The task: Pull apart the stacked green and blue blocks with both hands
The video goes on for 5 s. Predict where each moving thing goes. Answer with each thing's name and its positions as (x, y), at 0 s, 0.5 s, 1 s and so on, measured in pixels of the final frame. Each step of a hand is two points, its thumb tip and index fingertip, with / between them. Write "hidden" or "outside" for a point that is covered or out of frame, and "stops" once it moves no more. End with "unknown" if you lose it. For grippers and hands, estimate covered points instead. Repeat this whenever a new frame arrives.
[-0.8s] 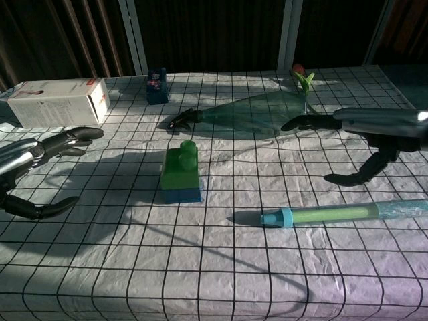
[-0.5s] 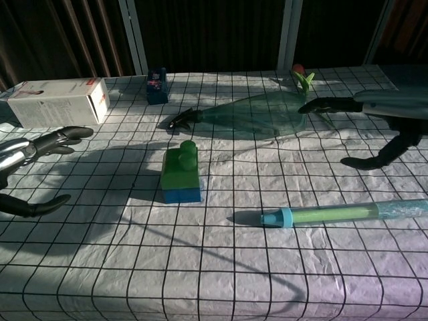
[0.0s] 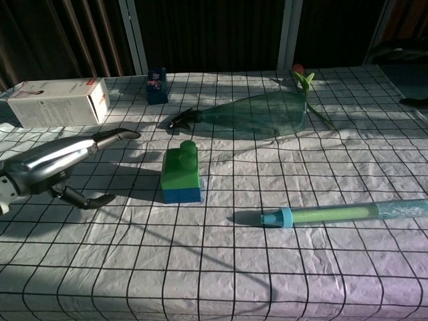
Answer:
green toy block: (181, 167) (181, 167) (183, 168) (188, 170) (186, 163) (160, 114) (154, 82) (160, 68) (167, 67) (166, 61) (162, 49)
blue toy block: (182, 182) (182, 182) (184, 183) (189, 188) (189, 183) (175, 136) (176, 104) (185, 91) (191, 91) (189, 88) (189, 80)
left robot hand: (114, 197)/(140, 136) (155, 192)/(181, 132) (184, 189)/(207, 129) (201, 189)/(213, 154) (203, 178)/(207, 161) (181, 116)/(180, 99) (170, 75)/(172, 66) (175, 58)/(178, 50) (184, 57)/(185, 48) (184, 50)/(186, 42) (179, 37)/(182, 31)
right robot hand: (400, 102)/(368, 55) (417, 90)/(384, 47) (417, 86)/(389, 47) outside outside (366, 72)/(352, 41) (283, 72)/(258, 42) (229, 74)/(206, 45) (204, 83)/(195, 51) (194, 86)/(193, 55) (197, 81)/(199, 53)

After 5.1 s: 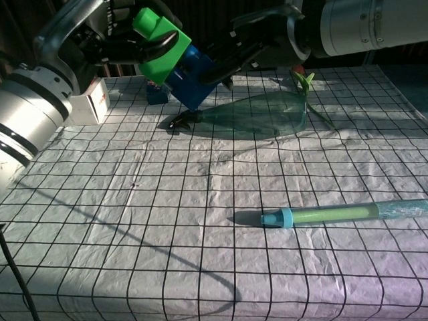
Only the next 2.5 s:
green toy block: (161, 46) (126, 51) (80, 120) (66, 171) stops
blue toy block: (191, 78) (243, 104) (285, 154) (302, 150) (297, 158) (297, 158)
left robot hand: (178, 33)/(181, 27) (143, 42)/(146, 34) (98, 120)/(98, 107) (78, 169)/(88, 132) (45, 154)/(49, 90) outside
right robot hand: (201, 80)/(202, 52) (253, 106)/(242, 78) (296, 158)/(283, 130) (318, 152)/(290, 122) (358, 115)/(324, 71) outside

